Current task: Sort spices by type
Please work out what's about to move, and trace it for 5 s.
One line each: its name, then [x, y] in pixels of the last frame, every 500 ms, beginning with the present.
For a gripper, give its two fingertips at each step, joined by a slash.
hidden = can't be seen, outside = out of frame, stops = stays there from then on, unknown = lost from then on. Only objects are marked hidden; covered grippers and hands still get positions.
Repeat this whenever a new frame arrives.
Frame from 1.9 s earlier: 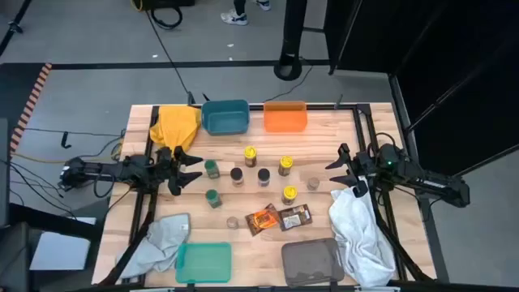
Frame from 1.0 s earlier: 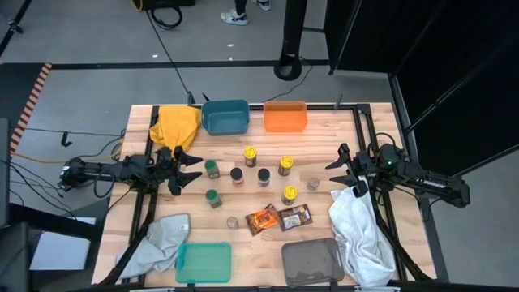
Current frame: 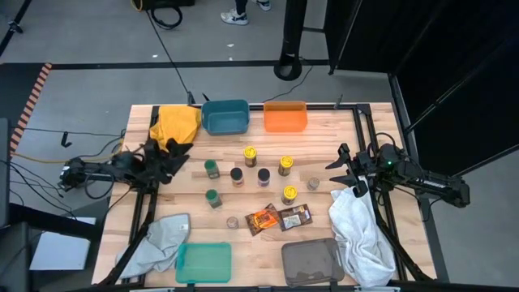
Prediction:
green-lidded spice jar: [212, 169] [212, 169] [212, 169] [212, 169] [212, 169] [212, 169] [212, 169] [212, 169] [214, 167] [217, 165] [220, 161]
robot's left gripper: [192, 145]/[188, 155] [177, 135]/[165, 143] [180, 131]/[169, 133] [181, 126]/[169, 130] [193, 132]/[201, 145] [202, 149]/[210, 165] [207, 155]/[214, 170] [209, 159]/[216, 174] [210, 160]/[216, 173] [214, 162]/[218, 170] [218, 152]/[223, 160]
robot's right gripper: [329, 178]/[325, 168] [329, 177]/[325, 166] [331, 166]/[327, 157] [367, 139]/[361, 129] [377, 117]/[382, 106] [365, 124]/[370, 113] [356, 128]/[360, 118] stops

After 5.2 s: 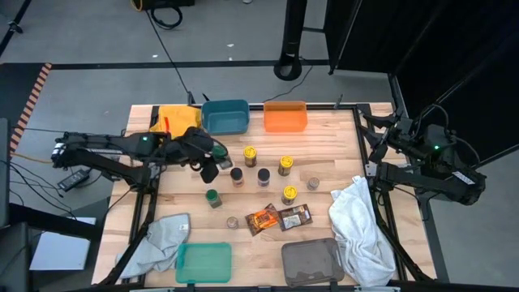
green-lidded spice jar: [221, 157] [216, 201] [209, 239] [205, 245] [201, 250] [197, 254] [191, 255] [188, 252] [189, 255] stops
robot's left gripper: [219, 150]/[224, 158] [214, 196]/[217, 205] [206, 232]/[210, 241] [194, 239]/[199, 249] [196, 239]/[203, 248] [187, 245]/[196, 251] [187, 248]/[195, 254] [187, 244]/[194, 253] [189, 249]/[195, 260] stops

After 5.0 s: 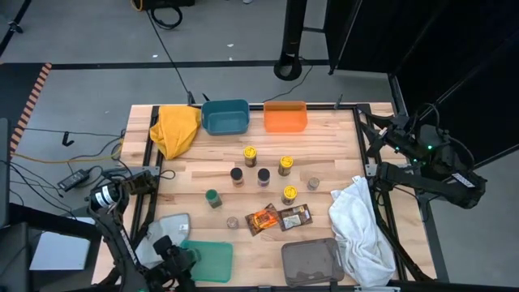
green-lidded spice jar: [213, 198] [213, 198] [213, 198] [213, 198] [213, 198] [213, 198] [213, 198] [213, 198] [214, 199] [217, 202] [221, 207]
robot's left gripper: [188, 249]/[195, 261] [186, 248]/[195, 262] [187, 252]/[196, 267] [186, 241]/[196, 256] [198, 203]/[210, 217] [198, 184]/[210, 196] [208, 186]/[218, 199] [210, 189]/[219, 202] [212, 192]/[219, 205] stops

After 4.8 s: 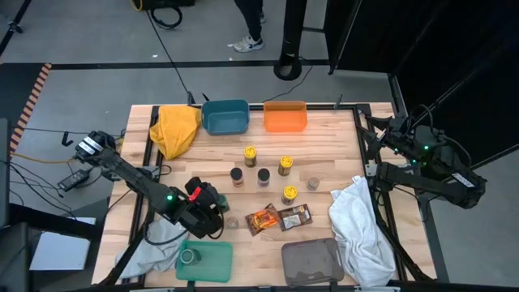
green-lidded spice jar: [221, 204] [221, 213] [216, 235] [209, 250] [210, 255] [212, 258] stops
robot's left gripper: [218, 196]/[223, 204] [218, 205]/[222, 215] [214, 228]/[215, 240] [208, 245]/[208, 258] [214, 247]/[214, 259] [214, 251]/[215, 263] [215, 251]/[216, 264] [215, 253]/[217, 265] [215, 253]/[217, 267] [214, 248]/[216, 266] [208, 241]/[211, 259]
robot's right gripper: [356, 126]/[364, 117] [356, 126]/[364, 117] [356, 126]/[364, 118] [356, 126]/[364, 118] [357, 125]/[363, 119] [357, 125]/[363, 119] [356, 125]/[363, 119] [356, 127]/[363, 121] [356, 127]/[362, 121] [353, 131]/[359, 123] [345, 131]/[352, 119]

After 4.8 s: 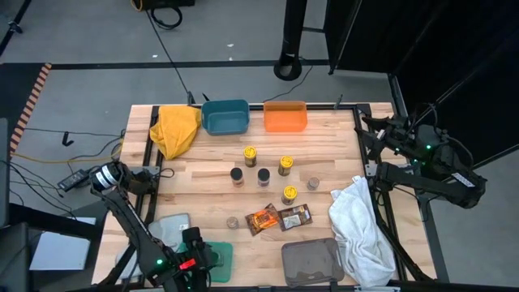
yellow-lidded spice jar: [289, 195] [289, 195] [289, 195] [289, 195] [288, 195] [288, 195] [291, 210] [296, 232] [298, 251] [297, 254] [294, 256]
robot's left gripper: [212, 246]/[214, 264] [205, 228]/[209, 247] [211, 211]/[218, 229] [212, 208]/[219, 225] [211, 207]/[219, 225] [211, 205]/[219, 222] [211, 201]/[220, 218] stops
robot's right gripper: [353, 128]/[361, 118] [325, 138]/[331, 124] [299, 180]/[298, 162] [286, 202]/[284, 184] [282, 206]/[281, 190] [281, 201]/[281, 189] [286, 219]/[282, 204] [307, 247]/[302, 231] [295, 262]/[290, 246] [294, 266]/[289, 251] [289, 268]/[283, 252]

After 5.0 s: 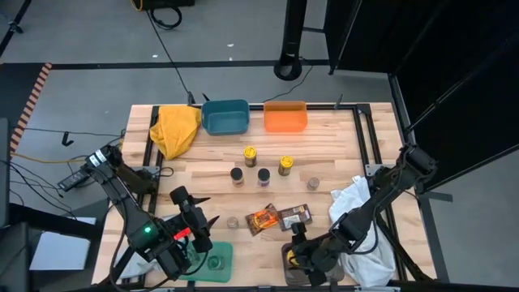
robot's right gripper: [289, 268]/[283, 252] [285, 262]/[280, 247] [284, 260]/[280, 244] [284, 261]/[280, 243] [285, 260]/[280, 243] [282, 256]/[278, 239] [293, 261]/[287, 245] [301, 257]/[289, 246] [299, 259]/[286, 251] [298, 258]/[285, 251] [294, 251]/[282, 245]

